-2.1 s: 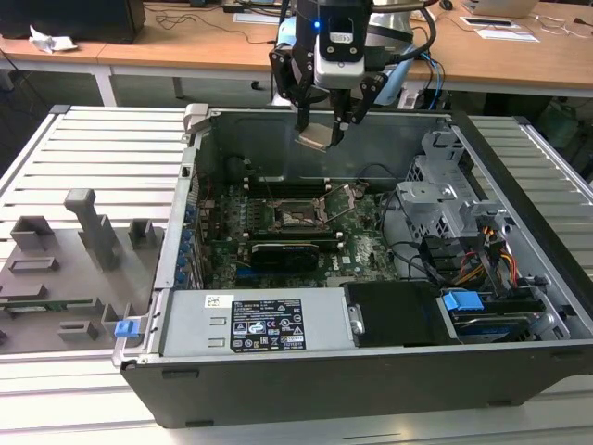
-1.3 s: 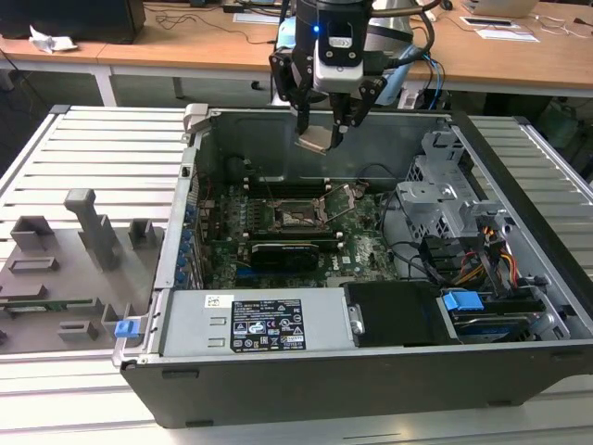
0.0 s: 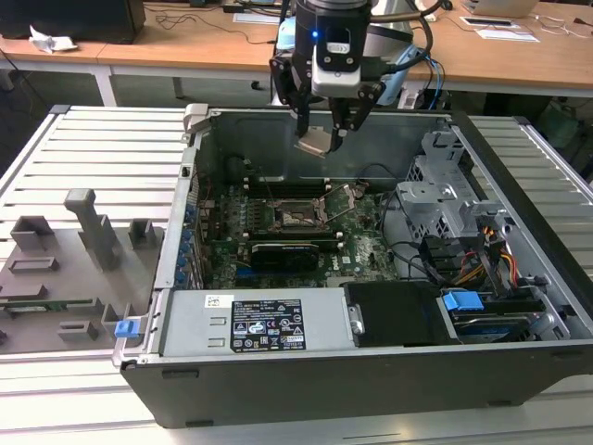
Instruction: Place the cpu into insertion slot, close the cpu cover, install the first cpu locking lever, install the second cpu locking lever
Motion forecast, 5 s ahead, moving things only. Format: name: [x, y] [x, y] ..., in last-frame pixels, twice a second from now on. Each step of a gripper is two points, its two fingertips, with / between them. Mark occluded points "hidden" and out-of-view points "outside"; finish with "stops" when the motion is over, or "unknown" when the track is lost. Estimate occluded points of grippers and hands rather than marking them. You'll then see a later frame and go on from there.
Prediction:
silver cpu chip: [316, 142] [316, 143] [316, 144] [316, 145] [316, 146] [316, 147] [316, 148] [316, 149] stops
gripper: [333, 149]/[304, 138] [333, 151]/[305, 139] [333, 152]/[306, 139] [333, 153]/[307, 139] [333, 154]/[308, 140] [332, 155]/[307, 141] [332, 157]/[307, 143] [332, 158]/[307, 144] [331, 159]/[307, 145] stops

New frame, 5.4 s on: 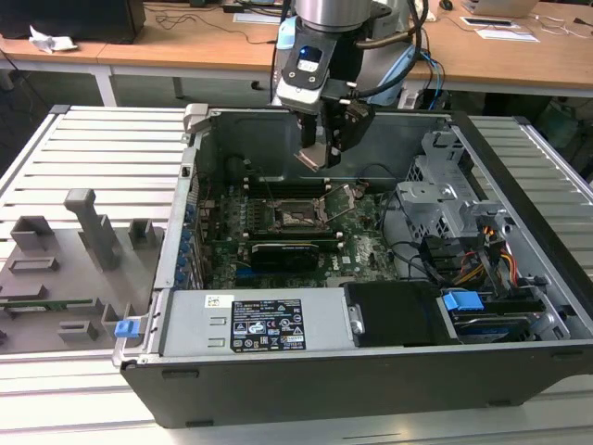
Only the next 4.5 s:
silver cpu chip: [315, 156] [315, 158] [315, 161] [315, 162] [315, 163] [314, 164] stops
gripper: [330, 166]/[309, 150] [329, 169]/[311, 152] [328, 172]/[312, 154] [327, 174]/[313, 155] [327, 175]/[313, 156] [327, 176]/[313, 157] stops

